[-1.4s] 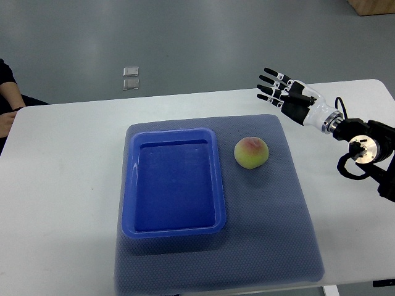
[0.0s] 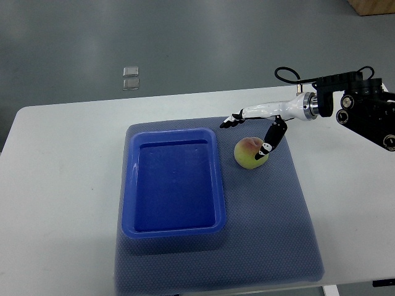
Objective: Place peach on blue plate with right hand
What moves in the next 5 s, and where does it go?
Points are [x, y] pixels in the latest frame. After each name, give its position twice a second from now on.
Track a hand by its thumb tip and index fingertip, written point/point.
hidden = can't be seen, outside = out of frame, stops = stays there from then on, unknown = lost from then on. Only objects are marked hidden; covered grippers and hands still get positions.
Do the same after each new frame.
yellow-red peach: [251, 153] [248, 149] [245, 145] [216, 158] [188, 170] [165, 179] stops
black and white robot hand: [257, 157]/[222, 127] [252, 158]/[224, 134] [247, 159]/[227, 141] [224, 170]/[195, 149] [200, 182]/[162, 156] [177, 180]/[135, 147] [188, 122]/[181, 94] [244, 95]/[223, 87] [277, 93]/[254, 91] [281, 100]/[259, 98] [287, 98]/[264, 97]

